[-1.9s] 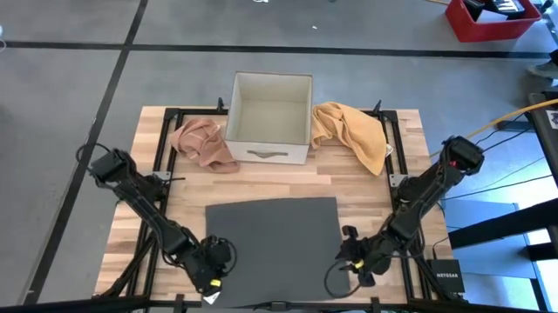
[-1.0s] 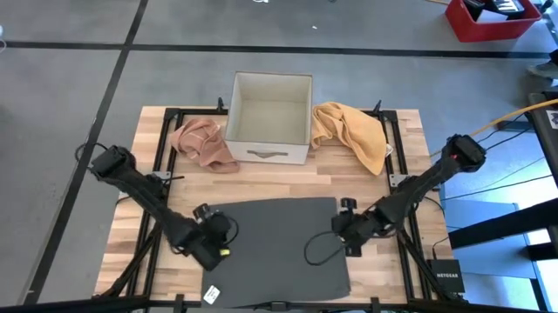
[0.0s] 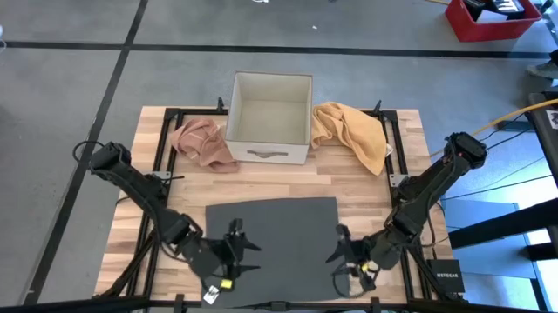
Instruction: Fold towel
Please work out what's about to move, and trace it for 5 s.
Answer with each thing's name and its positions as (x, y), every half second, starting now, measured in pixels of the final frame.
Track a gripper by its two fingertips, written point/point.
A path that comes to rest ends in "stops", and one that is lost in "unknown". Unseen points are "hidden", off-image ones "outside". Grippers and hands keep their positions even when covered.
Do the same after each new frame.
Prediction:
robot's left gripper: (261, 253)/(259, 269) (230, 289)/(229, 302) (212, 304)/outside (211, 285)/(210, 295) (212, 273)/(212, 281) (213, 274)/(212, 282) (212, 278)/(212, 280) (212, 278)/(212, 278) (212, 277)/(212, 278) (212, 277)/(212, 278) (210, 282)/(210, 283)
robot's right gripper: (332, 278)/(327, 266) (340, 300)/(335, 289) (339, 296)/(335, 285) (336, 286)/(333, 275) (335, 283)/(332, 272) (335, 297)/(332, 286) (341, 306)/(338, 294) (335, 302)/(332, 291) (336, 301)/(332, 291) (335, 299)/(334, 296) (336, 297)/(336, 296)

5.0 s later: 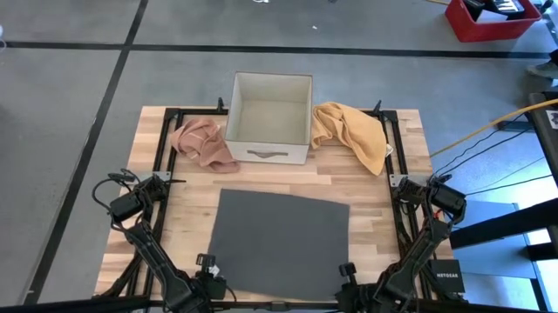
dark grey towel: (280, 244) (278, 244) (278, 244) (278, 244) (278, 244) (279, 244) (280, 244) (280, 236) (282, 219) (282, 223) (282, 231)
robot's left gripper: (210, 282)/(210, 283) (214, 277)/(214, 279) (223, 266)/(222, 276) (224, 268)/(223, 278) (212, 270)/(212, 281) (211, 271)/(211, 271) (222, 223)/(223, 223) (234, 166)/(234, 166) (230, 129)/(230, 129) (230, 163)/(230, 163) (219, 212)/(219, 212)
robot's right gripper: (336, 297)/(336, 296) (335, 295)/(335, 295) (335, 294)/(335, 294) (336, 294)/(335, 294) (336, 294)/(336, 294) (336, 294)/(336, 293) (343, 237)/(343, 236) (349, 179)/(349, 179) (363, 139)/(363, 139) (346, 182)/(347, 181) (343, 231)/(343, 231)

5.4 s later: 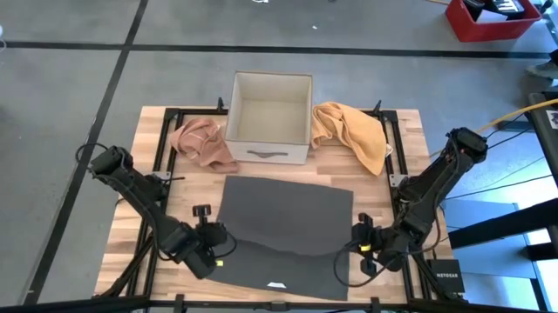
dark grey towel: (282, 237) (282, 240) (283, 243) (283, 246) stops
robot's left gripper: (219, 233)/(219, 233) (217, 246)/(217, 246) (213, 253)/(213, 254) (212, 261)/(212, 261) (211, 262)/(211, 262) (213, 266)/(213, 268) (205, 268)/(205, 277) (225, 280)/(225, 288) (227, 281)/(226, 290) (222, 279)/(221, 287) (221, 277)/(220, 282)
robot's right gripper: (343, 250)/(343, 250) (344, 261)/(344, 261) (348, 272)/(348, 272) (349, 278)/(349, 278) (349, 288)/(349, 288) (351, 291)/(351, 290) (354, 304)/(352, 295) (342, 303)/(340, 292) (337, 298)/(335, 286) stops

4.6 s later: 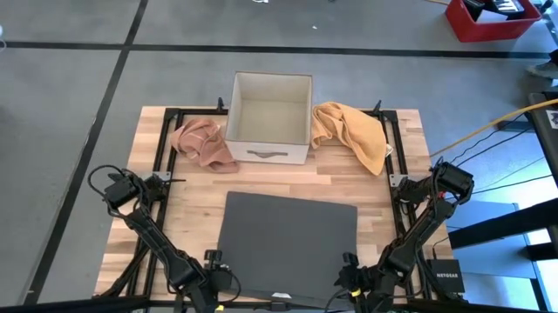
robot's left gripper: (222, 277)/(221, 286) (220, 277)/(220, 280) (218, 278)/(218, 278) (218, 277)/(218, 277) (218, 277)/(218, 277) (217, 278)/(217, 278) (215, 274)/(215, 274) (207, 278)/(207, 278) (208, 261)/(208, 261) (214, 252)/(214, 253) (204, 269)/(204, 269)
robot's right gripper: (337, 298)/(335, 286) (335, 296)/(334, 284) outside/(343, 308) (341, 309)/(338, 296) (341, 305)/(340, 296) (342, 298)/(342, 296) (344, 300)/(344, 300) (345, 311)/(345, 310) (343, 297)/(343, 297) (343, 292)/(343, 291) (340, 305)/(340, 304)

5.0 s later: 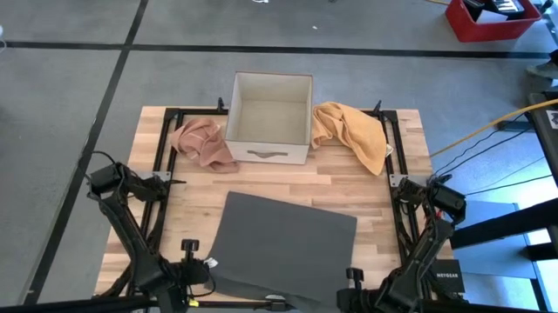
dark grey towel: (282, 253) (281, 252) (281, 252) (281, 251) (285, 232) (274, 226) stops
robot's left gripper: (204, 269)/(204, 269) (203, 272)/(203, 273) (191, 282)/(190, 291) (232, 230)/(233, 237) (224, 219)/(227, 225) (238, 234)/(240, 241) (232, 253)/(233, 264) (206, 262)/(205, 271) (200, 258)/(199, 266) stops
robot's right gripper: (340, 305)/(340, 304) (341, 308)/(340, 305) outside/(345, 306) (324, 265)/(325, 256) (341, 227)/(341, 219) (332, 256)/(331, 246) (337, 276)/(335, 262) (334, 274)/(333, 265) (334, 274)/(333, 266) (334, 274)/(333, 266) (336, 279)/(334, 271)

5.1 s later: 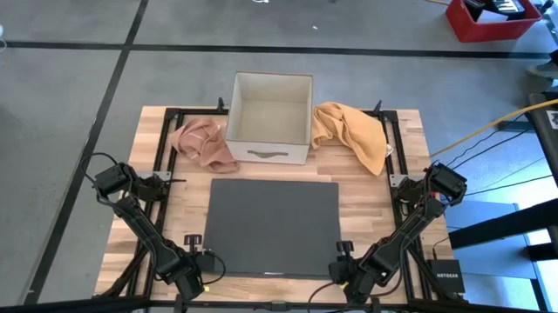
dark grey towel: (273, 228) (273, 228) (273, 228) (274, 229) (277, 234) (282, 242) (284, 245) (286, 246) (287, 246) (285, 245) (282, 243)
robot's left gripper: (201, 261)/(201, 262) (201, 261)/(201, 262) (201, 261)/(201, 262) (201, 257)/(201, 258) (205, 265)/(205, 267) (208, 275)/(207, 277) (205, 278)/(205, 279) (198, 281)/(198, 290) (240, 243)/(240, 252) (227, 224)/(228, 231) (237, 221)/(238, 228)
robot's right gripper: (336, 278)/(335, 270) (336, 274)/(335, 266) (336, 268)/(336, 268) (338, 266)/(338, 266) (346, 271)/(346, 270) (352, 283)/(352, 283) (355, 289)/(355, 288) (362, 297)/(360, 288) (334, 272)/(333, 262) (336, 246)/(335, 237) (330, 246)/(330, 234)

